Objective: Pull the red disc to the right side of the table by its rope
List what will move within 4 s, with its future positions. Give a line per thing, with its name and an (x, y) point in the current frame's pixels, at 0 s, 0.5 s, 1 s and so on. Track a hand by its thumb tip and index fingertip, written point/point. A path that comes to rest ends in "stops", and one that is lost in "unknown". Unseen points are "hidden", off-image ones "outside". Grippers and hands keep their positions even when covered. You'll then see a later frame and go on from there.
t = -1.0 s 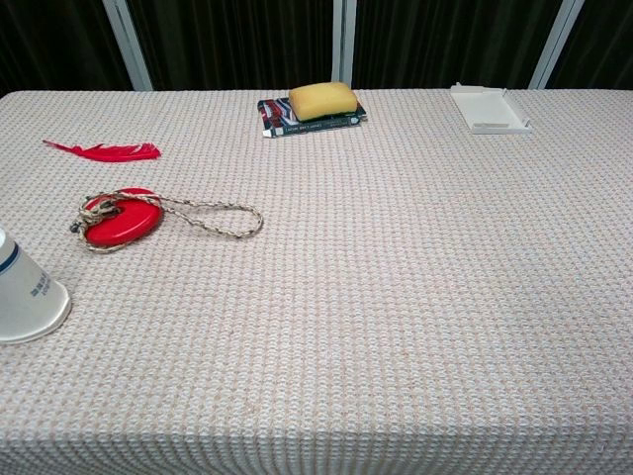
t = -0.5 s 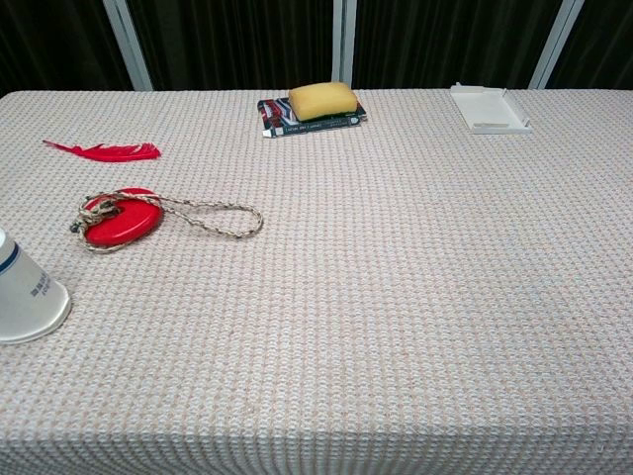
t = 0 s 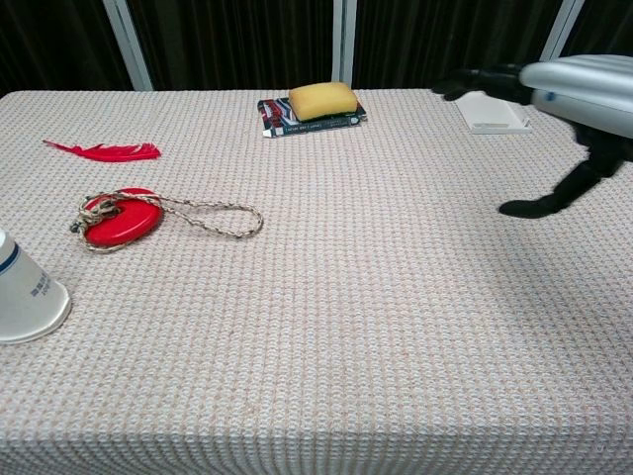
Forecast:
red disc: (123, 217) (123, 217) (123, 217) (123, 217) (123, 217) (123, 217) (209, 212) (426, 192) (563, 185)
braided rope: (151, 215) (151, 215) (151, 215) (151, 215) (153, 216) (153, 204) (295, 170) (493, 169) (603, 187)
five-fingered robot hand: (500, 209)/(433, 89) (319, 241)/(255, 142) (245, 258)/(195, 171) (202, 263)/(162, 182) (199, 247)/(164, 176) (246, 204)/(228, 190) (426, 126)/(409, 116) outside outside

